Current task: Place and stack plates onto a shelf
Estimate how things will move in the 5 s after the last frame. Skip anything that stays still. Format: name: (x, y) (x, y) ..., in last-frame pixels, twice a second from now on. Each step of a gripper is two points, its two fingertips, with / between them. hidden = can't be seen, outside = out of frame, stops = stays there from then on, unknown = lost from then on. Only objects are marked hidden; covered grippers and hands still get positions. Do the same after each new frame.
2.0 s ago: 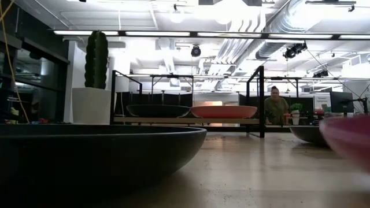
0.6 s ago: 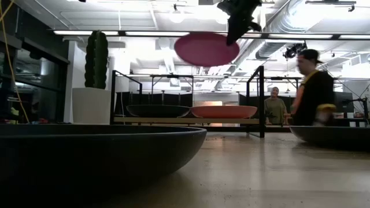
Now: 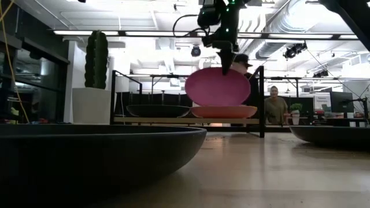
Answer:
magenta plate: (218, 88) (223, 96) (224, 104) (224, 108) stops
robot's left gripper: outside outside outside outside outside outside outside (51, 13)/outside outside outside outside
robot's right gripper: (225, 73)/(225, 73) (226, 80)/(226, 80) (227, 80)/(227, 80) (225, 74)/(227, 75) (225, 10)/(226, 18) outside outside outside outside outside outside

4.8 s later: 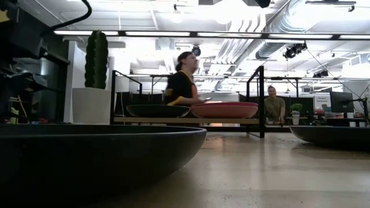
cream plate: hidden hidden hidden hidden (73, 61) (146, 26) (160, 67) (158, 83) (157, 86) (157, 97) (158, 105)
black plate: (81, 161) (81, 161) (83, 161) (97, 163) (104, 164) stops
robot's left gripper: outside outside outside (6, 100)/(5, 100) (94, 39)/(94, 39) (112, 45)/(112, 45) (124, 79)/(124, 79) (127, 88)/(127, 88) (127, 90)/(127, 90) (131, 91)/(134, 88) (129, 97)/(138, 91)

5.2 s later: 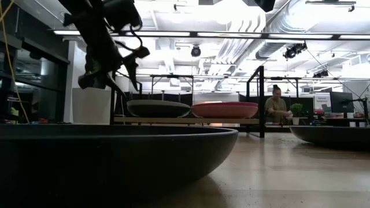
black plate: (343, 138) (343, 138) (343, 138) (343, 138) (342, 125) (343, 138) (343, 138) (343, 138) (343, 134) (313, 100) (206, 37)
robot's left gripper: (125, 93)/(135, 87) outside outside outside outside outside outside outside outside outside outside
robot's right gripper: outside outside outside outside (369, 140)/outside (367, 112)/(367, 111) outside outside outside (362, 68)/(362, 68) outside

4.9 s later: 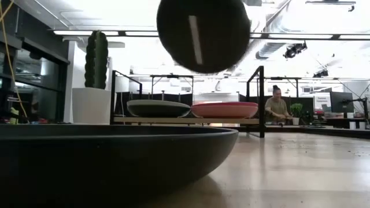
black plate: (203, 30) (214, 67) (223, 91) (226, 94) (225, 98) (224, 105) stops
robot's right gripper: outside (201, 53)/(201, 53) (212, 80)/(212, 80) (213, 84)/(213, 84) (212, 85)/(215, 83) (208, 45)/(211, 47) outside/(236, 16) outside/(234, 7) (208, 64)/(222, 92) (193, 109)/(218, 131) (203, 116)/(229, 136)

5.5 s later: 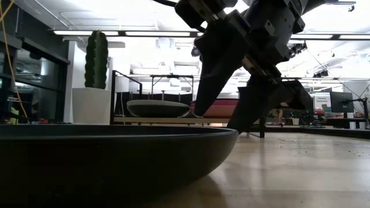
black plate: (104, 164) (104, 164) (104, 164) (107, 161) (120, 140) (140, 108) (160, 75) (160, 85) (159, 95) (158, 105) (158, 105)
robot's right gripper: (203, 116)/(229, 136) (203, 136)/(229, 153) (193, 134)/(222, 154) (205, 147)/(210, 151) (175, 68)/(176, 68) (180, 77)/(180, 77) (185, 82)/(185, 82) (188, 86)/(188, 86) (185, 84)/(189, 88) (182, 73)/(189, 80) (199, 0)/(204, 13)

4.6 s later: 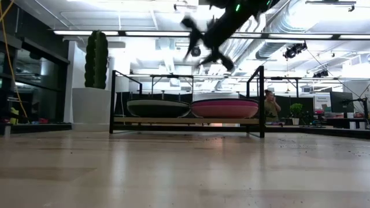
robot's left gripper: outside outside outside outside outside outside outside outside (89, 14)/(89, 14) (89, 28)/(89, 28) (90, 29)/(90, 29)
robot's right gripper: (183, 63)/(190, 70) outside/(216, 3) outside outside outside outside outside outside outside outside (307, 2)/(303, 10)

